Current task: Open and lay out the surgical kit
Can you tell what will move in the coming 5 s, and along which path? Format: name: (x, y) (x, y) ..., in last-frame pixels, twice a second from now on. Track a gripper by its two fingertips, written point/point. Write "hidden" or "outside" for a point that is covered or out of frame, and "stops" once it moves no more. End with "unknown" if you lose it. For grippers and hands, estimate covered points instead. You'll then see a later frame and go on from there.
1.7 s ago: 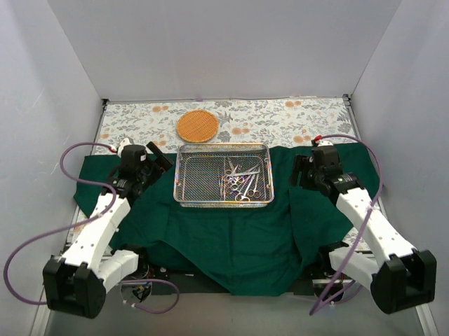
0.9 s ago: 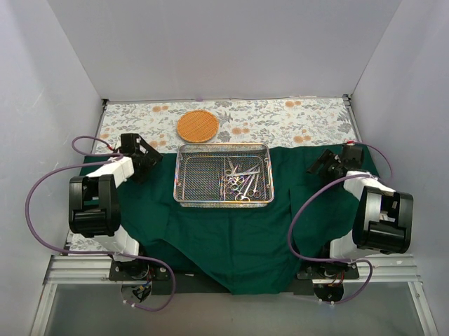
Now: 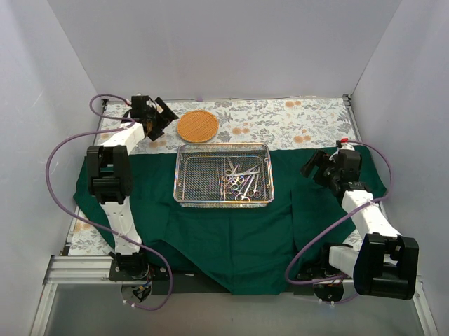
round orange wicker plate: (197, 126) (197, 126) (190, 127) (168, 135) (152, 142) stops
robot's left gripper: (164, 133)/(178, 118) (192, 117)/(207, 107) (184, 125)/(201, 117) (154, 140)/(174, 133) (134, 150)/(153, 140) (121, 153)/(136, 136) (130, 162)/(139, 142) (134, 161)/(138, 144) (135, 144)/(135, 128) (130, 151)/(133, 131) (124, 131)/(134, 117)
robot's right gripper: (301, 169)/(319, 177) (296, 171)/(314, 177) (295, 172)/(313, 178) (295, 172)/(313, 178) (295, 172)/(312, 178) (294, 171)/(312, 177) (293, 171)/(311, 177) (292, 173)/(310, 178) (291, 174)/(309, 179) (287, 173)/(304, 177) (282, 177)/(299, 179)

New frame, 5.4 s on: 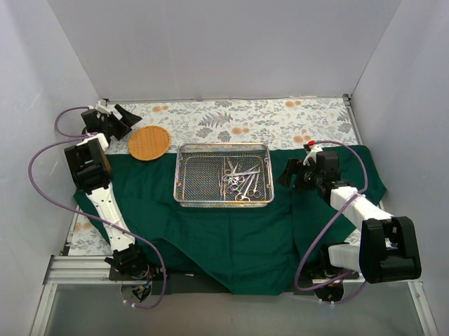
round orange wicker plate: (149, 143) (150, 143) (154, 147) (154, 158) (154, 169) (152, 174) stops
robot's left gripper: (132, 129)/(141, 118) (142, 128)/(148, 120) (150, 136)/(152, 127) (147, 137)/(150, 125) (134, 165)/(142, 148) (122, 181)/(133, 160) (133, 165)/(151, 149) (128, 165)/(147, 150) (130, 166)/(149, 151) (116, 168)/(129, 156) (118, 169)/(129, 161)
robot's right gripper: (277, 180)/(294, 181) (276, 182)/(293, 183) (275, 182)/(292, 183) (275, 180)/(292, 180) (274, 180)/(291, 180) (274, 180)/(291, 180) (281, 160)/(301, 162) (289, 173)/(309, 175) (309, 155)/(328, 164) (304, 155)/(321, 160) (304, 160)/(319, 162)

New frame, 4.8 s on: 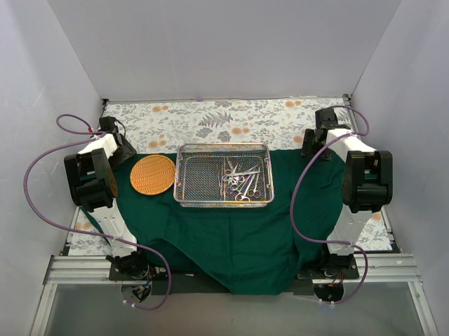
round orange wicker plate: (152, 174) (152, 174) (153, 171) (156, 158) (160, 140) (161, 134) stops
wire mesh tray of surgical instruments: (223, 175) (223, 175) (223, 173) (224, 163) (225, 143) (225, 137) stops
green surgical cloth: (229, 208) (229, 208) (229, 206) (229, 195) (229, 174) (229, 169) stops
robot's left gripper: (118, 169)/(131, 159) (120, 167)/(125, 163) (122, 162)/(123, 162) (127, 141)/(128, 141) (130, 129)/(131, 128) (129, 126)/(130, 125) (111, 132)/(124, 117) (123, 132)/(141, 116) (134, 157)/(154, 142) stops
robot's right gripper: (305, 157)/(320, 160) (304, 162)/(316, 164) (309, 160)/(309, 160) (306, 143)/(306, 143) (303, 124)/(303, 124) (302, 122)/(303, 122) (307, 118)/(322, 122) (285, 132)/(300, 134) (285, 147)/(295, 148) (291, 146)/(294, 146) (296, 148)/(296, 148)

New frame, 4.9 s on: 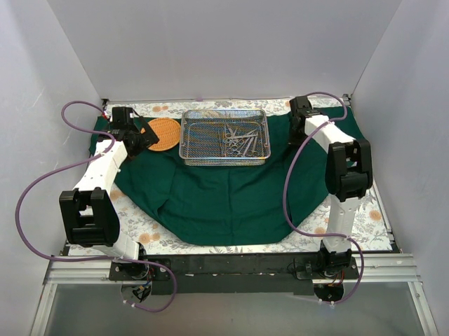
green surgical cloth: (229, 169) (231, 169) (238, 171) (243, 175) (246, 177) (246, 177) (246, 177) (246, 177) (238, 181) (236, 182) (234, 183)
robot's left gripper: (135, 157)/(155, 142) (132, 155)/(153, 141) (137, 152)/(159, 140) (141, 156)/(162, 143) (147, 162)/(169, 152) (158, 160)/(172, 151) (165, 160)/(172, 156) (161, 160)/(162, 159) (78, 200)/(78, 199) (55, 221)/(59, 197) (112, 197)/(126, 178)
robot's right gripper: (295, 147)/(296, 147) (324, 156)/(324, 156) (386, 190)/(386, 190) (390, 201)/(409, 217) (342, 158)/(368, 168) (306, 157)/(330, 160) (302, 160)/(326, 161) (299, 160)/(323, 160) (285, 162)/(308, 159) (261, 176)/(281, 164) (260, 193)/(280, 184)

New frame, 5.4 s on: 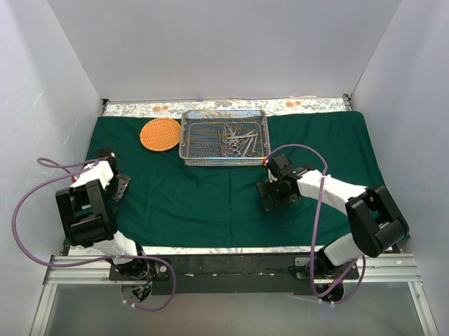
robot's left gripper: (114, 214)/(124, 193) (107, 225)/(114, 203) (102, 212)/(110, 190) (112, 196)/(123, 177) (101, 217)/(108, 195) (97, 214)/(105, 193) (110, 187)/(122, 167) (108, 204)/(118, 184) (101, 210)/(108, 189) (147, 150)/(165, 135) (172, 154)/(190, 147)
robot's right gripper: (267, 210)/(287, 202) (269, 215)/(289, 208) (288, 197)/(311, 198) (305, 177)/(327, 185) (323, 186)/(341, 200) (317, 186)/(337, 197) (296, 150)/(315, 157) (305, 147)/(321, 158) (314, 148)/(330, 159) (267, 138)/(283, 141) (264, 149)/(273, 149)

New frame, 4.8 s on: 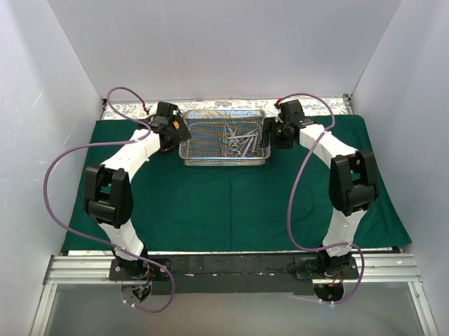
round orange wicker plate: (161, 134) (161, 134) (161, 134) (161, 134) (161, 134) (161, 134) (161, 134) (161, 134) (160, 134) (152, 135) (134, 138)
wire mesh tray of surgical instruments: (224, 137) (226, 138) (229, 138) (255, 142) (286, 145) (306, 146) (309, 147) (306, 146) (306, 146) (306, 146) (310, 146)
robot's left gripper: (164, 150)/(184, 139) (179, 156)/(193, 153) (183, 157)/(184, 157) (209, 158)/(210, 158) (244, 154)/(246, 155) (262, 162)/(272, 163) (246, 158)/(268, 158) (196, 130)/(217, 123) (195, 136)/(215, 131) (176, 134)/(195, 126) (157, 138)/(175, 128)
robot's right gripper: (261, 146)/(276, 147) (266, 152)/(270, 152) (272, 150)/(273, 150) (301, 156)/(302, 155) (336, 159)/(337, 159) (358, 164)/(360, 164) (359, 155)/(379, 158) (324, 139)/(348, 144) (269, 142)/(290, 140) (236, 140)/(254, 135) (241, 142)/(260, 138)

